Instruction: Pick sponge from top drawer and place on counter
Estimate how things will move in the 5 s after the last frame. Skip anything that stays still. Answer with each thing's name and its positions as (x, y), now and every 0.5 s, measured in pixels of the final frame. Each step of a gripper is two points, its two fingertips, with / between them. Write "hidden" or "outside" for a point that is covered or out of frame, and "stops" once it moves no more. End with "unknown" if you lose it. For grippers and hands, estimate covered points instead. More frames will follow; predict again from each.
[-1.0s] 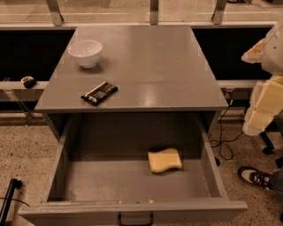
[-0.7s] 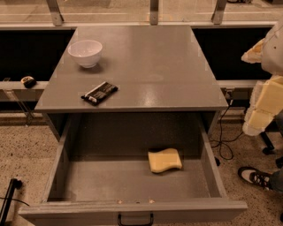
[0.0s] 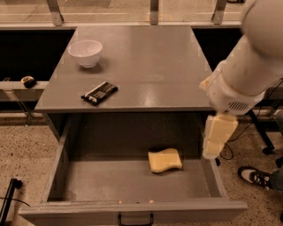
robot gripper with yellow fingers: (201, 86)/(209, 156) (190, 99)/(204, 170) (180, 108)/(196, 176) (151, 132)/(179, 195) (146, 138)/(175, 199) (150, 139)/(176, 200) (157, 143)/(178, 203) (161, 141)/(180, 198) (166, 139)/(182, 192) (159, 143)/(176, 190) (156, 149)/(170, 187)

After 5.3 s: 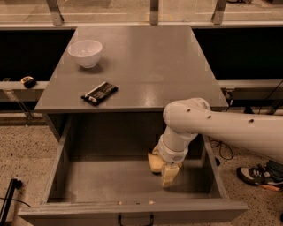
yellow sponge: (165, 160) (165, 163) (166, 166) (159, 149) (152, 131) (156, 100) (165, 79) (165, 82) (163, 85) (162, 87) (162, 91)
gray drawer with black handle: (135, 169) (135, 172) (135, 176) stops
robot gripper with yellow fingers: (153, 152)/(166, 185) (154, 155)/(164, 182) (155, 158)/(162, 179) (145, 141)/(155, 164) (136, 123)/(147, 149) (141, 93)/(151, 117) (151, 73)/(159, 93) (153, 75)/(158, 95) (151, 77)/(155, 97) (151, 74)/(158, 100) (150, 61)/(168, 108)

